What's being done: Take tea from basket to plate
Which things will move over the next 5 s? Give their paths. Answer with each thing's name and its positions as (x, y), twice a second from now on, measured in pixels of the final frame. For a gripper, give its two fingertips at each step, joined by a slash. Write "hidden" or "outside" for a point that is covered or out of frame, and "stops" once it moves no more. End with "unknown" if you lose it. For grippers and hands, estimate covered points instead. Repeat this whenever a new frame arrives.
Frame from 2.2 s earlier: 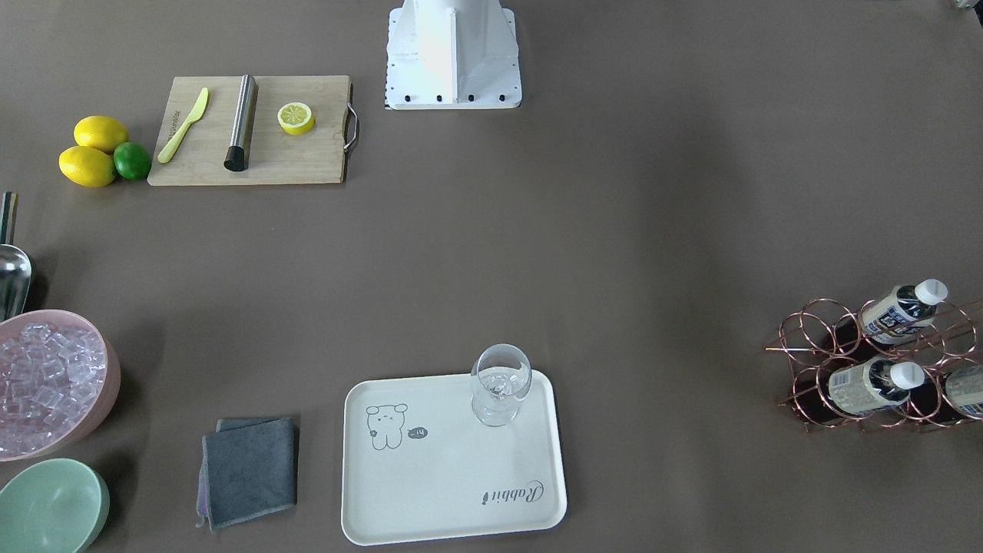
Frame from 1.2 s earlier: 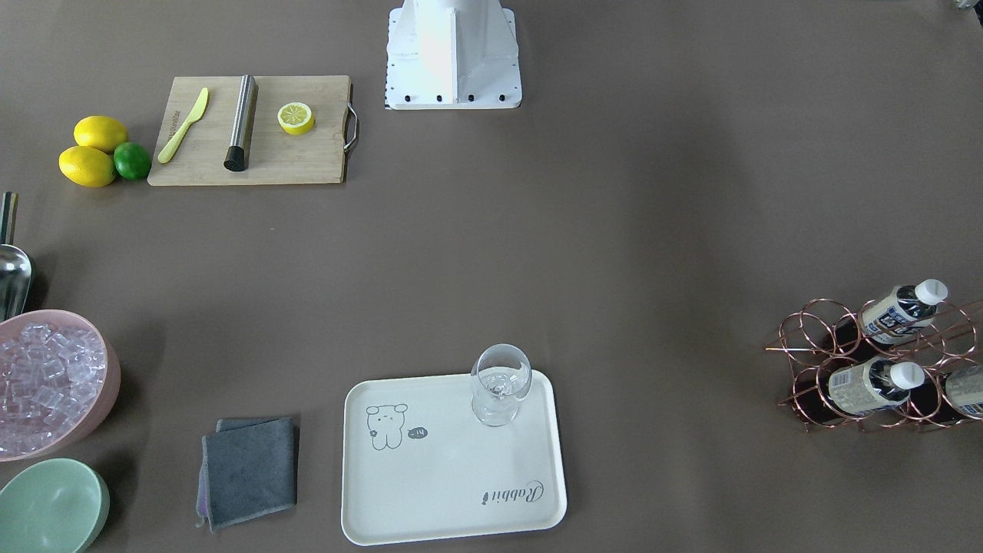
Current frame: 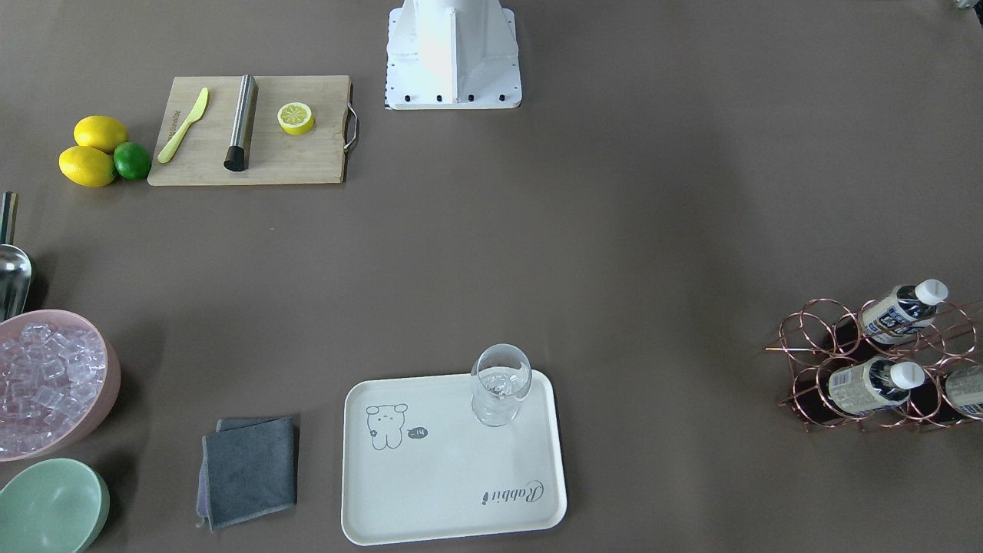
copper wire basket: (894, 364) (894, 364) (894, 364) (894, 364) (894, 364) (894, 364) (894, 364) (894, 364) (894, 364) (896, 352) (897, 323)
tea bottle with white cap: (857, 389) (857, 389) (857, 389) (857, 389) (857, 389) (857, 389) (857, 389) (857, 389) (857, 389) (861, 381) (866, 361)
tea bottle with white cap: (886, 321) (886, 321) (886, 321) (886, 321) (886, 321) (886, 321) (886, 321) (886, 321) (886, 321) (889, 313) (891, 292)
tea bottle with white cap: (969, 392) (969, 392) (969, 392) (969, 392) (969, 392) (969, 392) (969, 392) (969, 392) (969, 392) (972, 379) (975, 346)

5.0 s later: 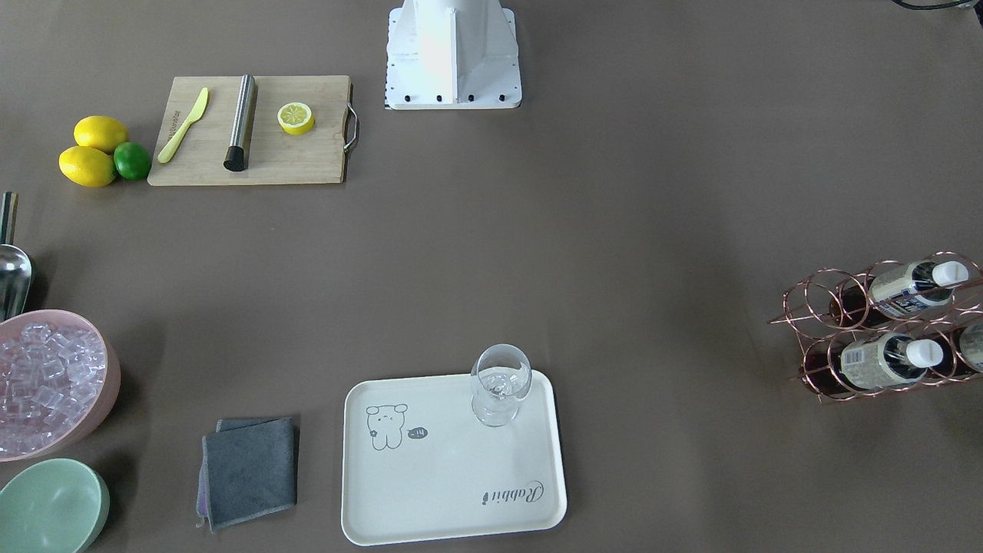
copper wire basket: (902, 324) (811, 295) (720, 266) (631, 238) (590, 225) (549, 213) (511, 202) (506, 208) (501, 214) (490, 218) (476, 219)
tea bottle with white cap: (871, 363) (771, 332) (671, 301) (574, 271) (535, 258) (495, 244) (459, 233) (453, 240) (447, 248) (438, 250) (426, 249)
tea bottle with white cap: (895, 293) (807, 264) (719, 235) (633, 207) (589, 195) (546, 183) (506, 173) (501, 182) (495, 191) (485, 192) (473, 191)
tea bottle with white cap: (980, 347) (890, 324) (799, 300) (711, 277) (666, 258) (620, 239) (579, 222) (573, 228) (567, 234) (557, 238) (545, 239)
robot's left gripper: outside (970, 209)/outside (857, 177)/(869, 195) (695, 151)/(701, 169) (610, 126)/(615, 143) (532, 120)/(536, 135) (508, 131)/(512, 146) (500, 150)/(504, 165) (491, 155)/(495, 170) (482, 146)/(485, 161) (480, 137)/(483, 152)

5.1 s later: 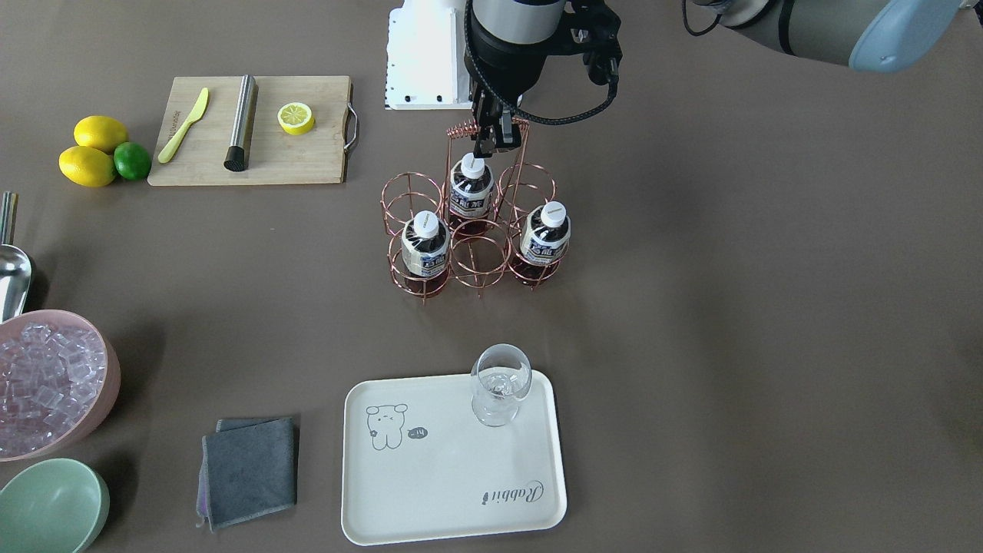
robot's right gripper: outside (95, 163)/(31, 212) (184, 157)/(129, 211) (255, 163)/(206, 219) (331, 168)/(288, 224) (397, 175)/(360, 228) (431, 168)/(397, 222) (446, 180)/(414, 233) (453, 180)/(423, 229) (454, 185)/(428, 227) (452, 192)/(433, 224)

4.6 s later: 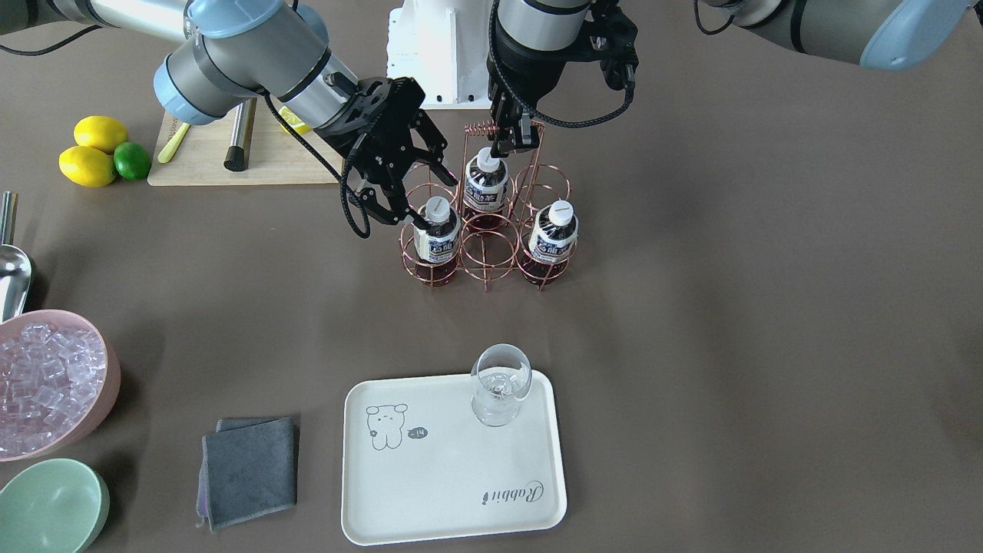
tea bottle with white cap: (436, 237) (436, 237) (436, 235) (435, 232) (436, 222) (431, 218) (424, 220) (414, 226) (402, 232) (388, 310) (379, 385)
robot's right gripper: (454, 185)/(429, 226) (452, 192)/(433, 224) (451, 198)/(436, 222) (445, 199)/(434, 219) (448, 186)/(436, 205) (442, 177)/(430, 197) (427, 180)/(414, 202) (423, 175)/(408, 199) (406, 179)/(388, 205) (386, 259)/(363, 287) (387, 356)/(361, 384)

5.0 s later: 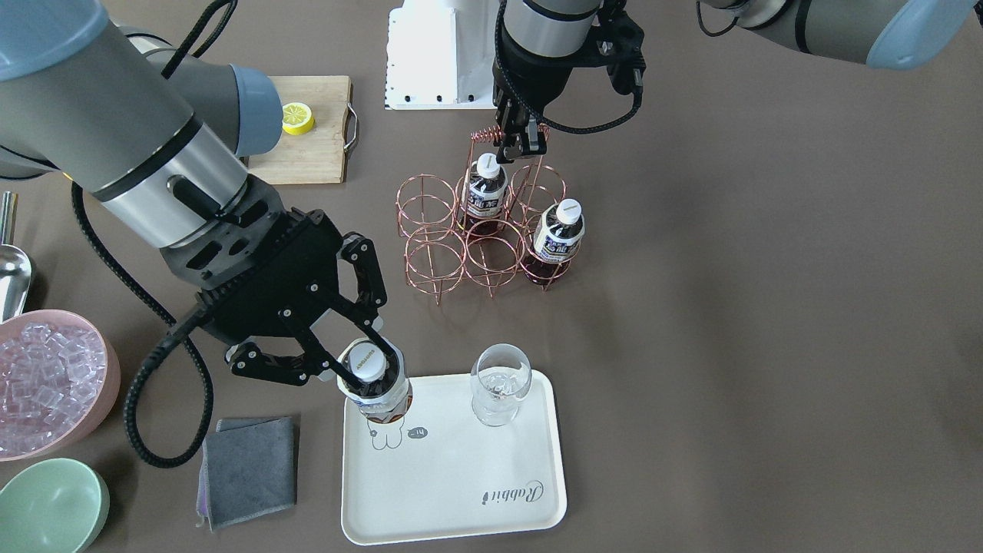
copper wire basket: (488, 221) (579, 230) (669, 239) (758, 259) (847, 287) (937, 315) (945, 345) (944, 375) (933, 380) stops
tea bottle with white cap: (378, 384) (392, 411) (406, 439) (408, 451) (403, 452) stops
tea bottle with white cap: (485, 192) (577, 198) (669, 205) (761, 225) (852, 254) (943, 284) (948, 313) (943, 343) (933, 346) stops
tea bottle with white cap: (556, 240) (654, 250) (752, 260) hidden hidden hidden hidden hidden hidden (981, 412) (981, 412)
robot's left gripper: (503, 144)/(506, 158) (588, 148)/(594, 164) (751, 144)/(760, 161) (913, 150)/(923, 167) outside outside outside outside outside outside outside
robot's right gripper: (387, 352)/(361, 380) (389, 414)/(363, 439) (419, 426)/(395, 449) (415, 428)/(392, 450) (406, 427)/(383, 449) (400, 428)/(378, 449) (402, 426)/(380, 447) (403, 420)/(381, 442) (413, 407)/(376, 443) (420, 384)/(361, 443) (384, 345)/(320, 404)

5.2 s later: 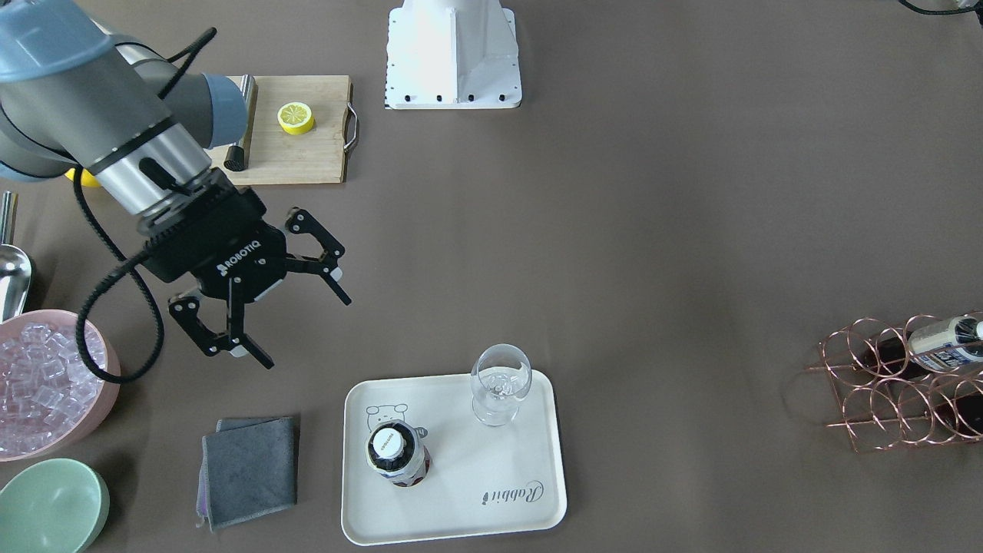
robot's right gripper: (344, 304)/(274, 362) (212, 242)/(134, 300) (93, 219)/(19, 262) (1, 230)/outside outside outside outside stops

